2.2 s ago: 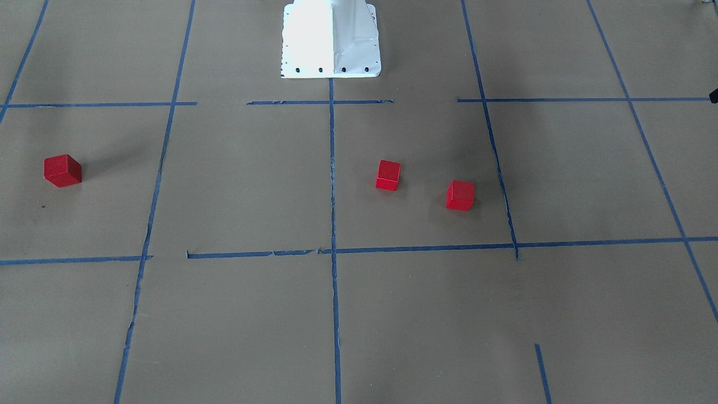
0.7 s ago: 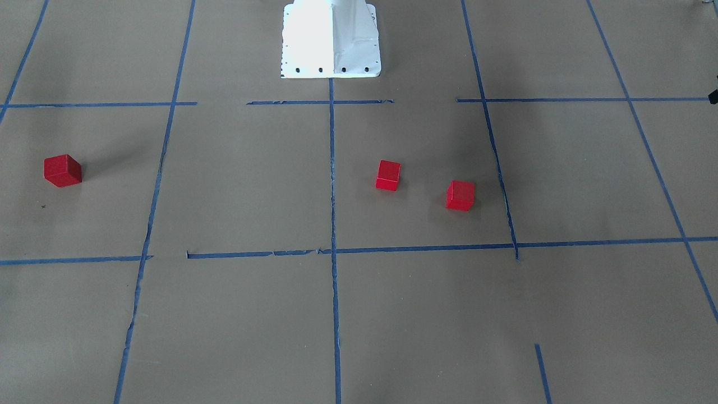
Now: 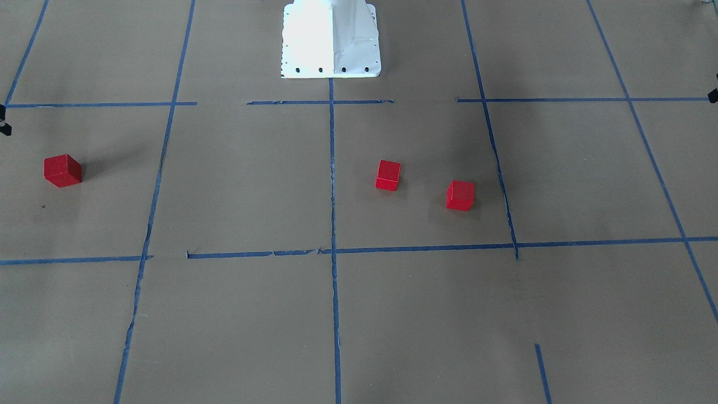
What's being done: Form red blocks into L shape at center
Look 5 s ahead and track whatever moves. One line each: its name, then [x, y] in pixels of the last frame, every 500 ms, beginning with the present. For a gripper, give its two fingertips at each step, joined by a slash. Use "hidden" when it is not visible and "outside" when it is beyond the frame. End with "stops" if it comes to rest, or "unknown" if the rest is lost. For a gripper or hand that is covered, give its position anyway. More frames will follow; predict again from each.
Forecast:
red block: [63, 171] [63, 171] [63, 171] [63, 171] [63, 171] [68, 169] [76, 167] [168, 165] [260, 163] [324, 160] [333, 157]
robot's right gripper: [26, 137]/outside [50, 143]/[4, 154] [68, 154]/[24, 164] [74, 162]/[30, 173] [76, 170]/[35, 179] [75, 171]/[50, 177] [136, 162]/[111, 168] [259, 152]/[235, 156] [323, 164]/[300, 165] [336, 165]/[313, 166] [346, 163]/[324, 164]

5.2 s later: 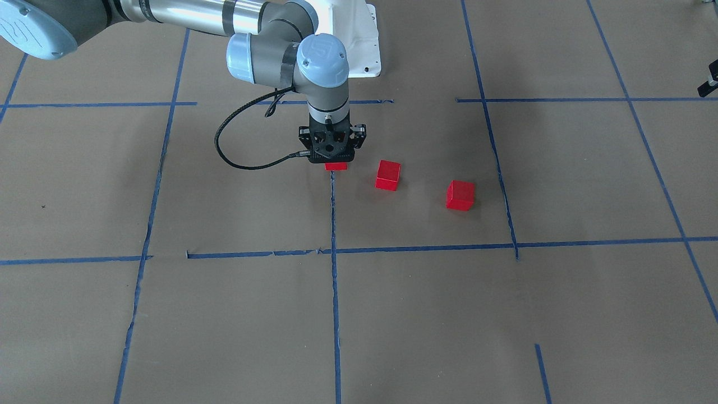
red block: [388, 175] [388, 175] [388, 175] [388, 175] [388, 175] [388, 175] [388, 175] [388, 175] [388, 175] [381, 175] [374, 174]
robot's left gripper: outside/[701, 90] outside/[701, 90] outside/[699, 89] outside/[699, 89] [698, 118]/[658, 106] [590, 140]/[552, 123] [467, 159]/[429, 143] [421, 172]/[384, 161] [409, 179]/[372, 170] [401, 183]/[372, 178] [385, 182]/[364, 179]
robot's right gripper: [347, 161]/[325, 162] [346, 160]/[324, 161] [347, 160]/[321, 161] [353, 157]/[316, 159] [322, 149]/[281, 151] [259, 142]/[216, 146] [223, 120]/[180, 125] [207, 113]/[164, 117] [209, 113]/[166, 118] stops

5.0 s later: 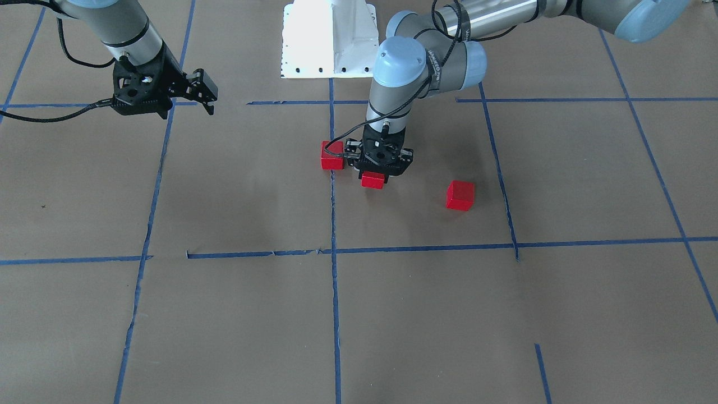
red block: [374, 174] [359, 177] [345, 181] [335, 182] [334, 180] [333, 177] [333, 173] stops
robot's left gripper: [385, 182]/[364, 179] [366, 188]/[343, 186] [349, 191]/[326, 192] [347, 189]/[325, 190] [346, 186]/[324, 187] [345, 181]/[323, 182] [344, 179]/[322, 180] [345, 178]/[323, 179] [346, 177]/[324, 178] [347, 176]/[321, 177] [356, 166]/[317, 166]

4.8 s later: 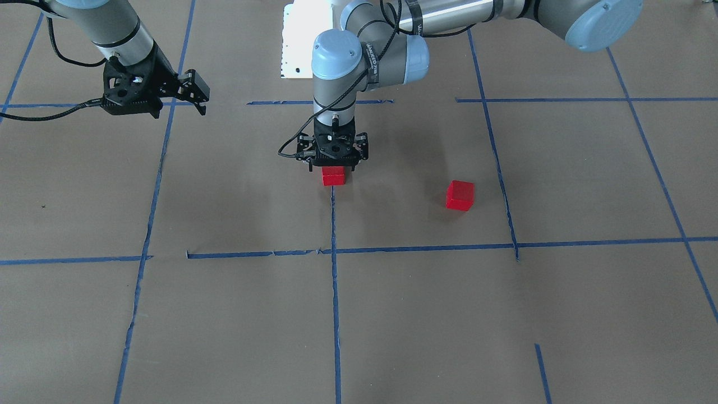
red block: [460, 195] [460, 195] [460, 195] [460, 195] [460, 195] [459, 195] [458, 195] [429, 190] [404, 182] [384, 168] [377, 165]
robot's left gripper: [352, 171]/[314, 171] [388, 163]/[349, 161] [456, 171]/[416, 165] [484, 184]/[444, 177] [483, 193]/[445, 189] [481, 200]/[444, 197] [474, 201]/[444, 199] [451, 194]/[429, 196] [413, 179]/[395, 190] [394, 161]/[385, 179] [384, 156]/[381, 175]
robot's right gripper: [204, 116]/[161, 119] [202, 116]/[160, 119] [202, 116]/[160, 119] [203, 115]/[160, 118] [204, 114]/[161, 117] [204, 114]/[162, 117] [205, 114]/[162, 117] [205, 112]/[162, 116] [205, 109]/[162, 112] [207, 104]/[164, 109] [207, 102]/[164, 107]

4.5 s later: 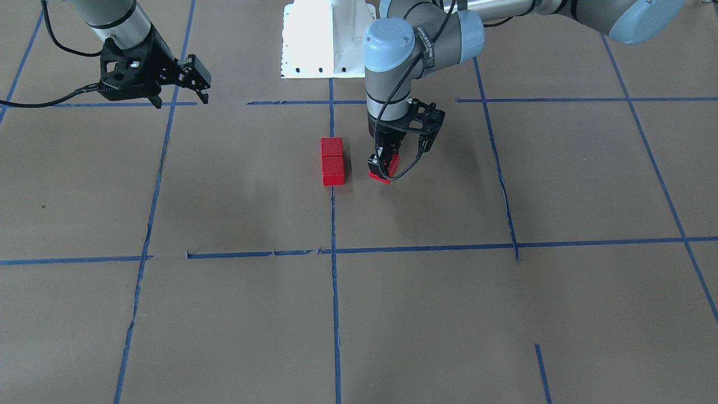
red block: [384, 168] [377, 165] [370, 164] [364, 169] [361, 170] stops
robot's left gripper: [394, 161]/[385, 179] [384, 156]/[381, 175] [378, 158]/[379, 177] [368, 165]/[370, 184] [365, 163]/[368, 182] [363, 161]/[367, 179] [361, 160]/[364, 179] [359, 159]/[362, 178] [359, 160]/[363, 179] [359, 160]/[362, 179] [357, 152]/[362, 184]

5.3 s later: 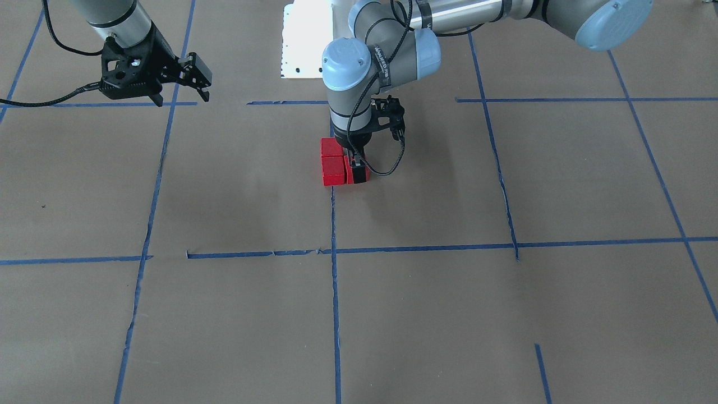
robot's left gripper: [354, 151]/[360, 182] [351, 133]/[352, 166] [391, 121]/[380, 152] [466, 118]/[438, 139] [569, 132]/[530, 145] [711, 151]/[664, 153] outside outside outside outside outside
robot's right gripper: [208, 102]/[165, 107] [202, 104]/[159, 108] [160, 113]/[116, 113] [104, 125]/[57, 124] [24, 132]/outside outside outside outside outside stops

